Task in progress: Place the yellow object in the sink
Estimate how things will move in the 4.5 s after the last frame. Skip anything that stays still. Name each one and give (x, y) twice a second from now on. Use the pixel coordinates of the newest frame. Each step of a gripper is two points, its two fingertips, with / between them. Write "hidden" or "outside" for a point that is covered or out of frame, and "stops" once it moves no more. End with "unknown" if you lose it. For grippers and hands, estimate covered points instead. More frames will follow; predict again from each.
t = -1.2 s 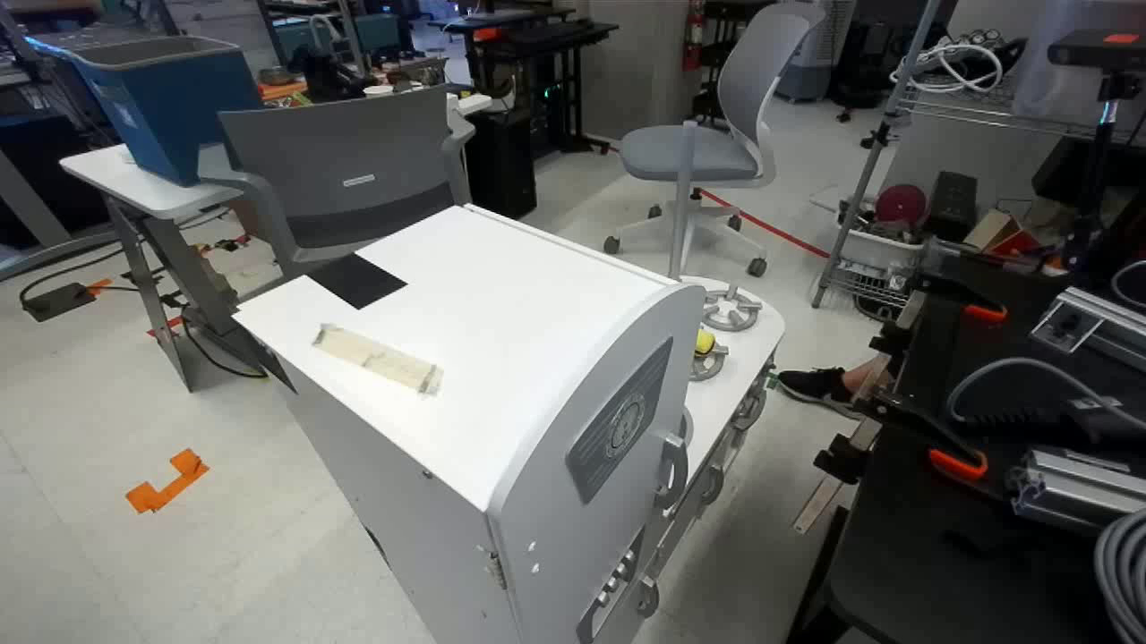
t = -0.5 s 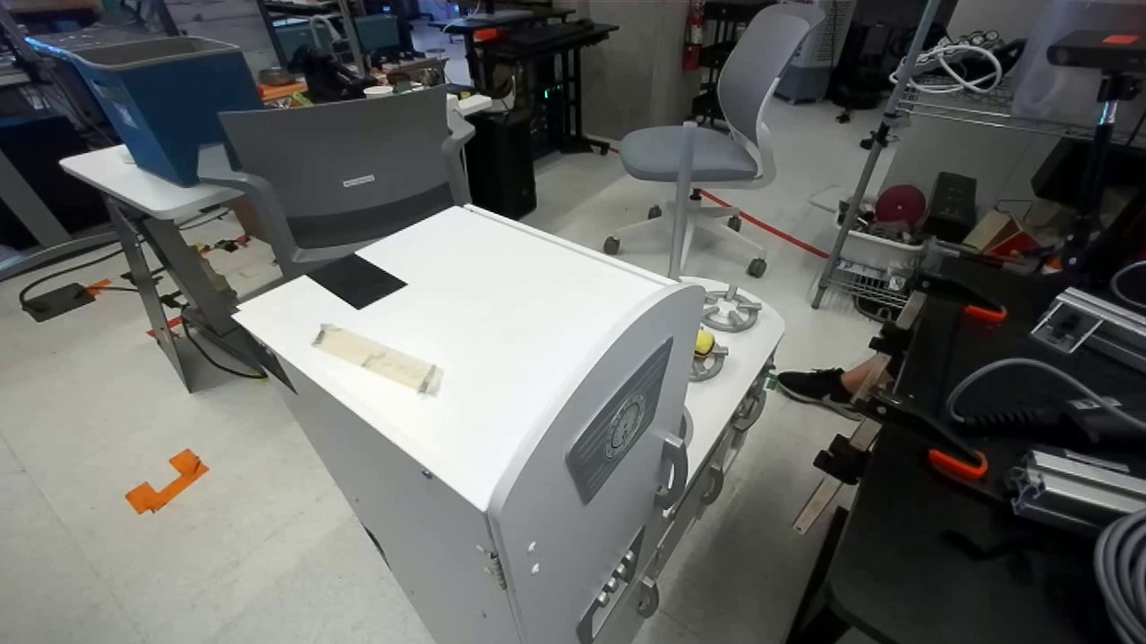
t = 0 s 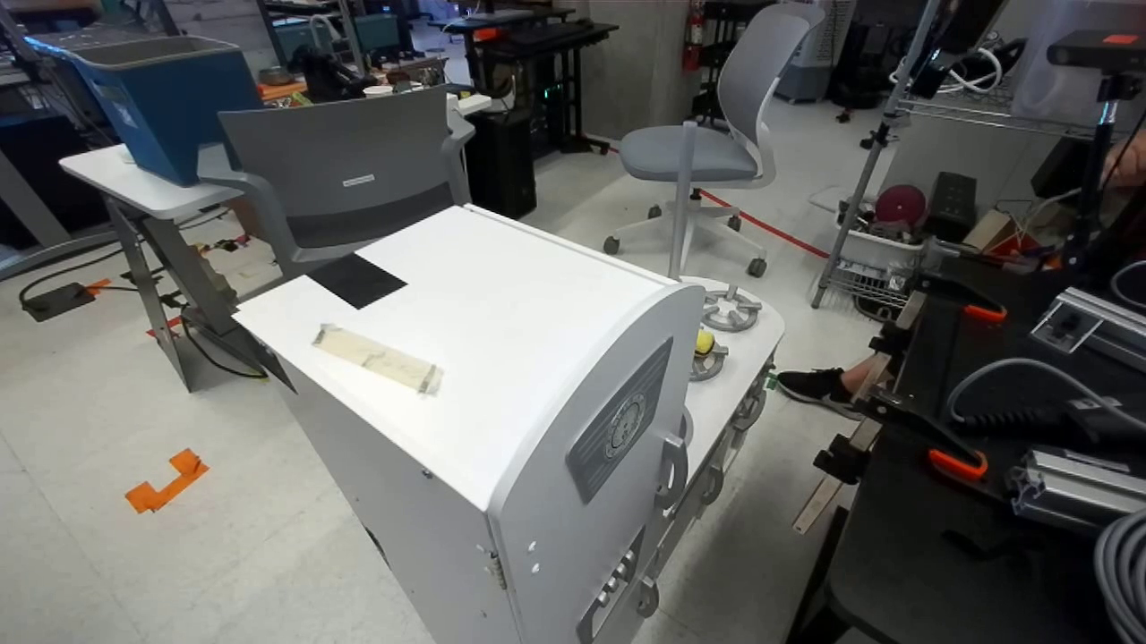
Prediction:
gripper: (918, 80)/(918, 96) (847, 185)/(839, 213) (777, 260)/(766, 287) (729, 300)/(717, 328) (695, 331)/(684, 353) (679, 352)/(676, 359) (660, 397)/(661, 402) (655, 416)/(660, 428) (653, 398)/(668, 423) (679, 383)/(685, 408)

